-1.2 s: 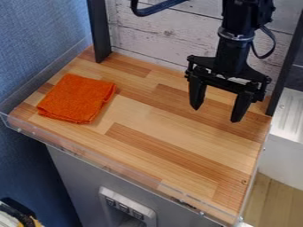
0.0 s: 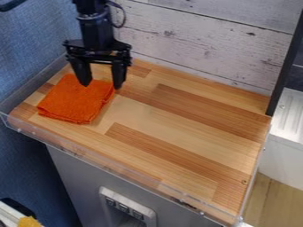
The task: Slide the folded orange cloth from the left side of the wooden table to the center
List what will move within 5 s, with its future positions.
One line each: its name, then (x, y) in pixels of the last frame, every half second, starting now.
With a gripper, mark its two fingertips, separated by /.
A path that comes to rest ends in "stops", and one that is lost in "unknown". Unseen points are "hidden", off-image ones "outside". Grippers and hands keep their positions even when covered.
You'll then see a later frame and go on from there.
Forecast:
folded orange cloth: (77, 99) (77, 99) (77, 99) (77, 99) (77, 99) (94, 101) (121, 105) (138, 107) (149, 109) (152, 110) (152, 110)
black robot gripper: (86, 85)/(117, 89) (67, 73)/(96, 75) (65, 73)/(83, 74) (69, 84)/(73, 84) (73, 92)/(78, 92) (93, 94)/(97, 94) (120, 97)/(125, 97) (137, 99)/(142, 100) (149, 100)/(161, 103) (154, 95)/(182, 104) (163, 88)/(194, 98)

